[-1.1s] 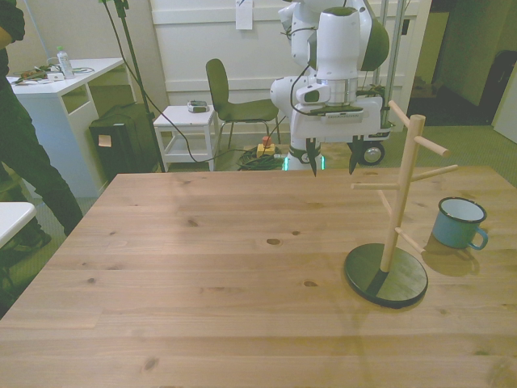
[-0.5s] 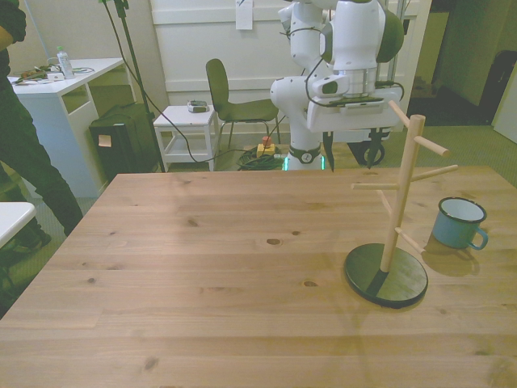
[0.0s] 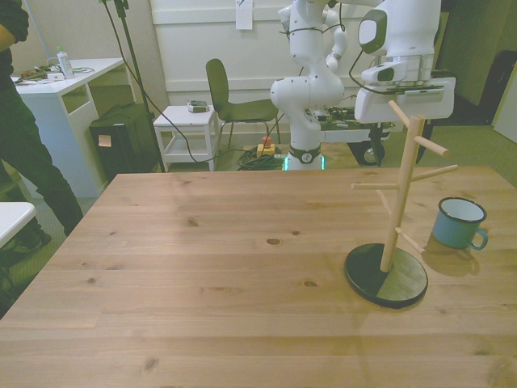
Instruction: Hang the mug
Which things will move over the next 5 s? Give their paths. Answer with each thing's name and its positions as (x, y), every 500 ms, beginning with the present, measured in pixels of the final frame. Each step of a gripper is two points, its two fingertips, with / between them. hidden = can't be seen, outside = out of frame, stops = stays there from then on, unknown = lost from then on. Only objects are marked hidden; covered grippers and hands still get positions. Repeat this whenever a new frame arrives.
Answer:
blue enamel mug: (459, 224) (459, 224) (459, 224) (459, 224) (459, 224) (459, 224) (458, 224) (457, 224) (457, 214) (454, 194) (452, 175)
robot gripper: (380, 167)/(418, 163) (417, 174)/(457, 175) (443, 195)/(482, 195) (460, 212)/(499, 212) (463, 219)/(498, 221) (464, 220)/(490, 223) (467, 223)/(481, 226) (471, 223)/(477, 224) (472, 213)/(477, 214) (472, 191)/(478, 193) (471, 170)/(478, 173)

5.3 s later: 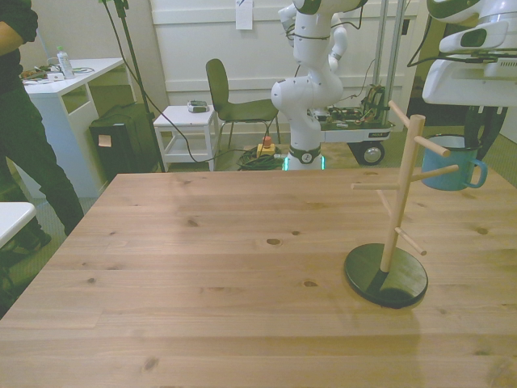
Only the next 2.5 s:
blue enamel mug: (451, 163) (439, 163) (428, 163) (417, 162) (429, 192) (431, 203)
robot gripper: (471, 157)/(478, 160) (459, 158)/(467, 161) (448, 158)/(455, 161) (436, 159)/(443, 162) (430, 161)/(447, 162) (429, 165)/(462, 165)

